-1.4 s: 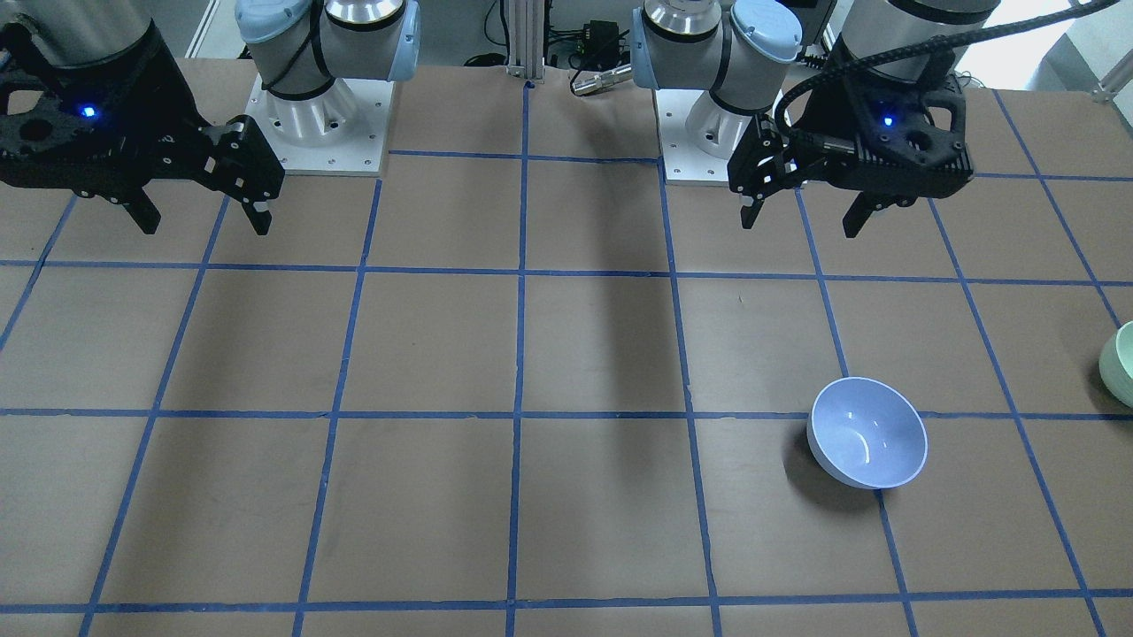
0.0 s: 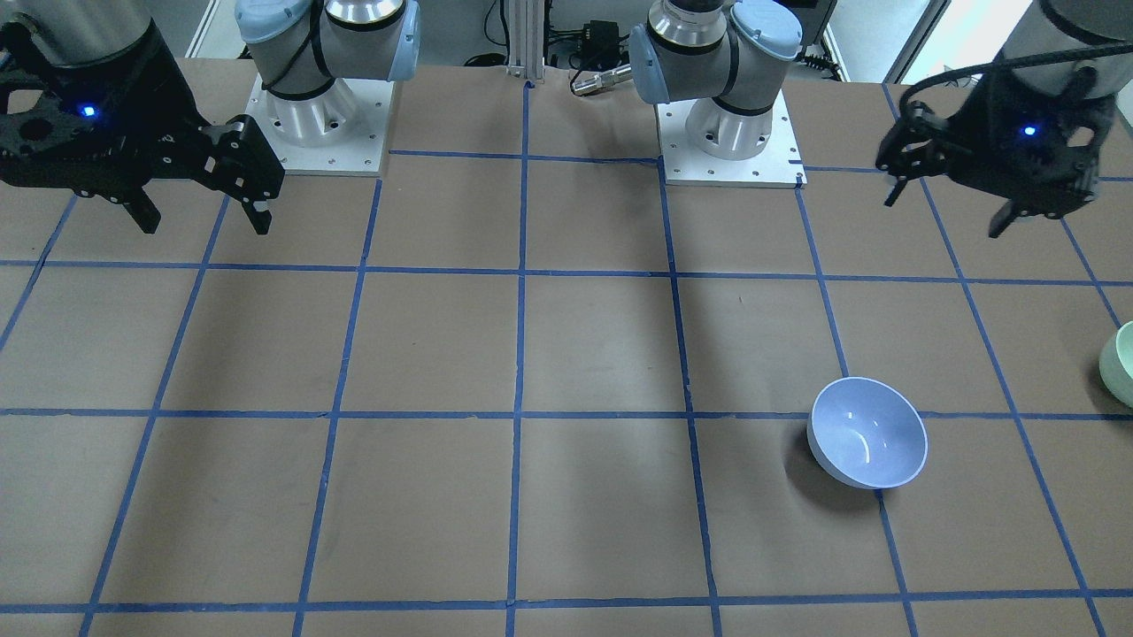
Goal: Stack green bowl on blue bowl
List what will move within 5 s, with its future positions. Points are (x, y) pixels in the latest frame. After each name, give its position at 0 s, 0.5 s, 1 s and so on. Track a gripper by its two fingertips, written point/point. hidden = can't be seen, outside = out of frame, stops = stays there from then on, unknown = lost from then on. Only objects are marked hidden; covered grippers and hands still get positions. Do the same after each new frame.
robot's left gripper: (984, 231)/(890, 203) outside/(1070, 186) outside outside outside/(1131, 295) outside/(1112, 307) (1131, 358)/(1109, 318) (1115, 345)/(1109, 334) (1115, 344)/(1109, 333) outside/(1131, 330) outside

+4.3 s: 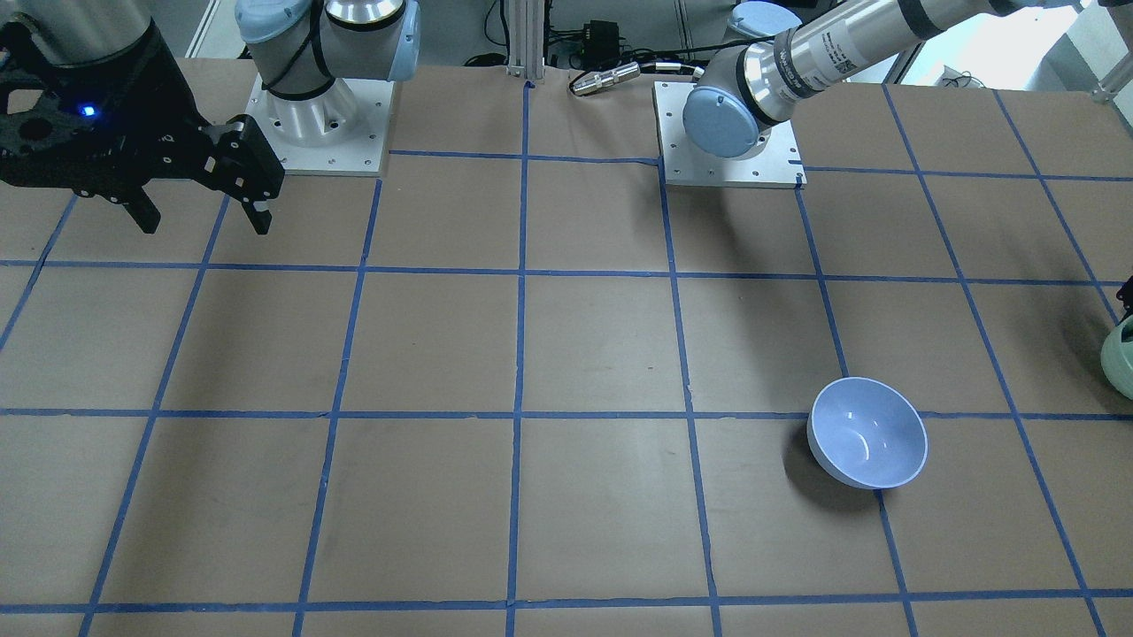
green bowl: (1131, 359) (1129, 367) (1127, 375) (1066, 387) (983, 401) (899, 416) (880, 425) (873, 432) stops
robot's left gripper: (1123, 341)/(1118, 332) outside outside (1020, 349)/(1018, 345) (896, 359)/(893, 355) (852, 370)/(850, 367) (859, 378)/(857, 375) (867, 399)/(846, 367) (917, 352)/(860, 297) (906, 260)/(825, 218) (824, 230)/(738, 212)

